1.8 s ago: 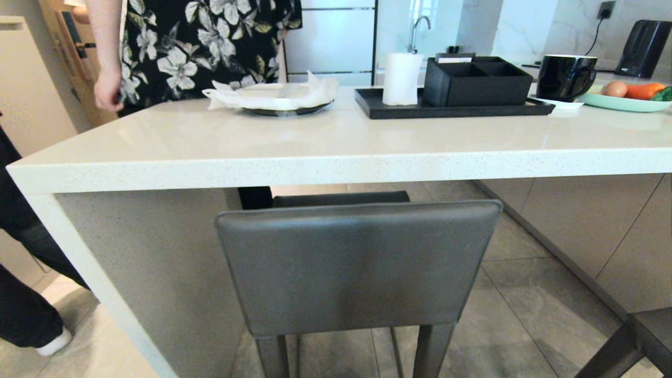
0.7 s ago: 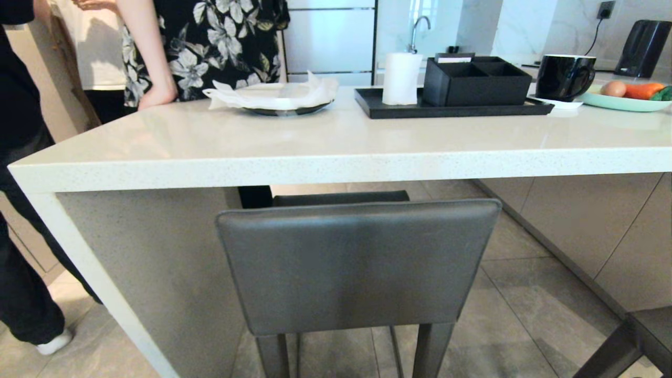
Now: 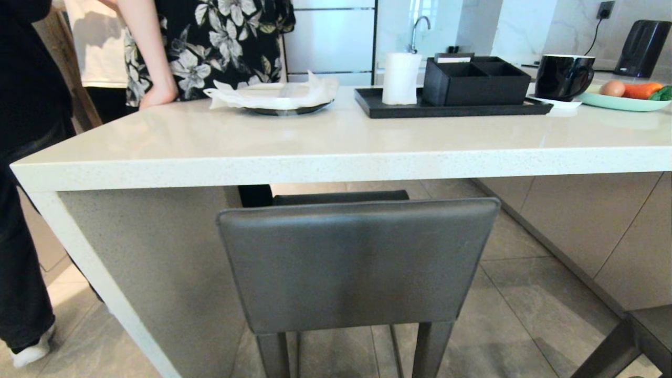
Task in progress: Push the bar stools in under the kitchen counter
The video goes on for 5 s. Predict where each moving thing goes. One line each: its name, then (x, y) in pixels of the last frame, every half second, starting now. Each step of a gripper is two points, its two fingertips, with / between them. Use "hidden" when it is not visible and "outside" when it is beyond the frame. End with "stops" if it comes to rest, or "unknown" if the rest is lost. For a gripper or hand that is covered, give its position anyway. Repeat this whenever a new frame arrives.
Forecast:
grey leather bar stool: (643, 344) (643, 344) (643, 344) (643, 344) (643, 344) (643, 344) (643, 344) (642, 344) (633, 334) (613, 305) (605, 283)
robot's left gripper: outside (115, 276)/(141, 331) (173, 268)/(187, 307) (210, 259)/(223, 293) (236, 250)/(249, 279) (240, 250)/(252, 276) (243, 247)/(255, 274) (256, 248)/(268, 278) (265, 248)/(279, 281) (268, 249)/(281, 285) (263, 254)/(277, 291)
robot's right gripper: outside (598, 329)/(634, 289) (524, 298)/(548, 262) (488, 279)/(505, 246) (460, 261)/(478, 230) (432, 269)/(449, 236) (424, 264)/(442, 231) (425, 268)/(442, 235) (426, 268)/(443, 235) (425, 271)/(442, 237) (426, 279)/(443, 241)

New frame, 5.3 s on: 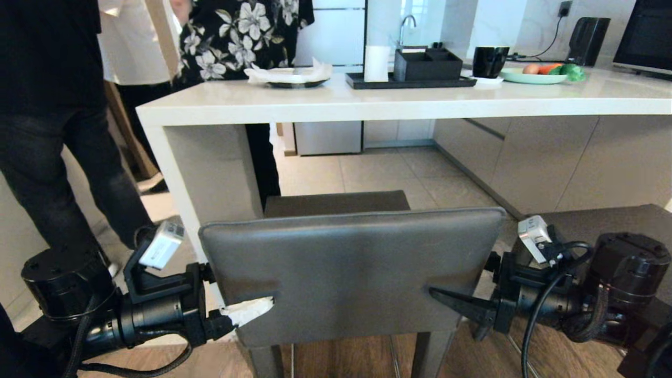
grey leather bar stool: (601, 271) (596, 257) (593, 251) stops
robot's left gripper: (260, 257)/(273, 297) (255, 261)/(268, 305) (257, 263)/(270, 308) (240, 260)/(256, 297) (184, 267)/(201, 298) (135, 246)/(161, 279) (73, 224)/(83, 250) outside/(2, 213) outside outside outside
robot's right gripper: (430, 288)/(445, 247) (434, 297)/(450, 253) (436, 303)/(451, 257) (446, 295)/(462, 254) (495, 309)/(509, 269) (535, 285)/(552, 250) (605, 249)/(633, 221) outside outside outside outside

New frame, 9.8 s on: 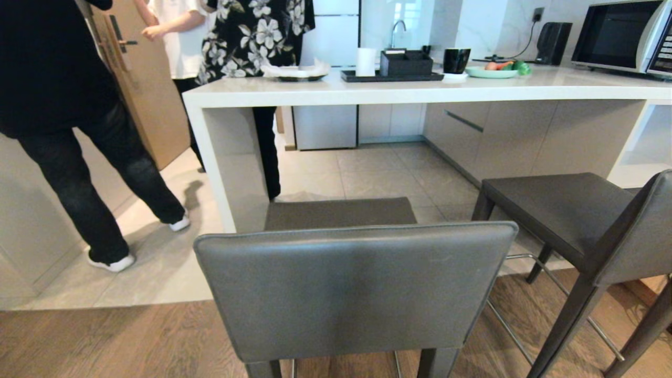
grey leather bar stool: (353, 289) (353, 289) (353, 289) (305, 288) (250, 287) (192, 285) (156, 284) (130, 283) (109, 279) (95, 280) (94, 280)
grey leather bar stool: (590, 248) (590, 248) (590, 248) (577, 249) (562, 250) (541, 250) (513, 250) (480, 249) (440, 247) (398, 249) (394, 249)

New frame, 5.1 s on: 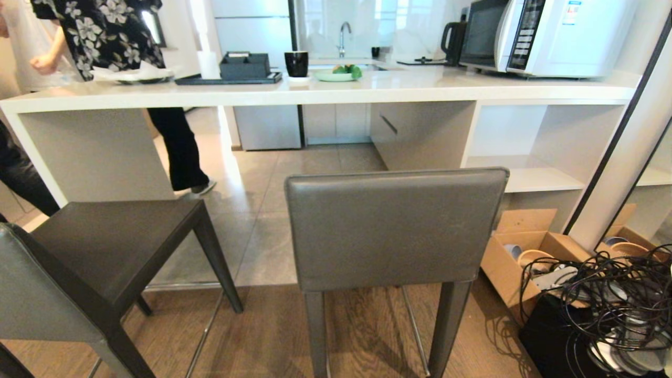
grey leather bar stool: (94, 280) (87, 291) stops
grey leather bar stool: (394, 249) (403, 265) stops
robot's left gripper: outside outside outside outside outside outside outside (38, 274)/(105, 300) (185, 241)/(235, 271) (243, 257)/(290, 287) (271, 250)/(319, 275)
robot's right gripper: outside outside outside outside outside outside outside (652, 321)/outside (552, 259)/(601, 232) (507, 254)/(551, 230) (489, 250)/(531, 228)

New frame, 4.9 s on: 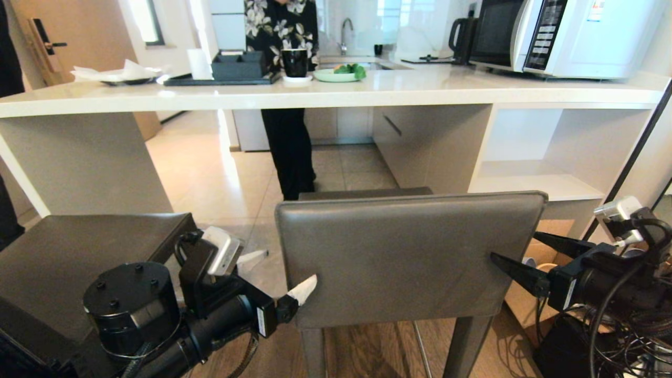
grey leather bar stool: (405, 269) (399, 264) (393, 259) (387, 255) (379, 252) (379, 250) (379, 247) (372, 250) (375, 246) stops
robot's left gripper: (268, 248)/(316, 273) (273, 254)/(321, 275) (283, 256)/(331, 276) (292, 250)/(339, 267) (275, 248)/(320, 260) (291, 254)/(338, 270) (293, 259)/(340, 276) (279, 242)/(324, 255) (283, 229)/(329, 240) (287, 230)/(333, 244) (284, 232)/(331, 247)
robot's right gripper: (491, 251)/(533, 230) (474, 251)/(513, 229) (454, 233)/(491, 213) (444, 219)/(482, 201) (434, 230)/(472, 210) (423, 210)/(461, 190) (424, 217)/(462, 196) (425, 240)/(462, 218) (424, 246)/(460, 225) (426, 243)/(463, 223) (438, 233)/(476, 215)

